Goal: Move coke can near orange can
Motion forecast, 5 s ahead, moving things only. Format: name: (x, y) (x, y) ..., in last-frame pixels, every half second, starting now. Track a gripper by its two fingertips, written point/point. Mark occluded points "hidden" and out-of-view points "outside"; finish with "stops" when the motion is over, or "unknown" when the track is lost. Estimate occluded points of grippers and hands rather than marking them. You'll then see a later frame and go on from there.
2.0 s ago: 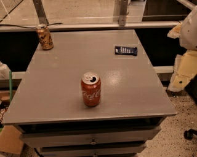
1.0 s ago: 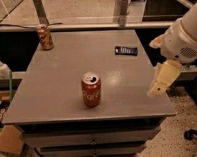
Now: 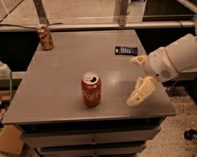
red coke can: (91, 90) (91, 90) (91, 90) (91, 90) (90, 91) (95, 86) (104, 79) (108, 69) (106, 61) (96, 51) (85, 41)
robot gripper: (129, 103)/(131, 61) (121, 105)/(121, 65) (110, 111)/(106, 70) (98, 116)/(91, 74) (85, 113)/(79, 77) (88, 101)/(86, 76) (95, 88)/(96, 72) (99, 78)/(100, 62) (97, 70)/(98, 55) (86, 58)/(88, 45) (75, 48)/(77, 36)

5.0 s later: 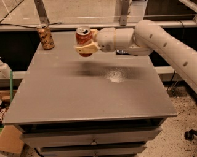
red coke can: (85, 41) (74, 39) (66, 36) (61, 34) (58, 33) (59, 37) (59, 39) stops
robot gripper: (75, 48)/(77, 36) (66, 44)/(68, 33) (58, 41)/(59, 30) (53, 39)/(55, 28) (49, 37)/(51, 27) (50, 40)/(52, 30) (50, 42)/(53, 33) (50, 42)/(52, 33) (50, 43)/(52, 33) (49, 46)/(54, 32) (48, 54)/(60, 32)

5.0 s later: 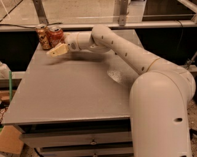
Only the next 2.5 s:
robot gripper: (48, 54)/(60, 32) (55, 55)/(70, 33) (66, 57)/(80, 32) (76, 64)/(88, 37) (87, 72)/(95, 42) (95, 77)/(100, 46)

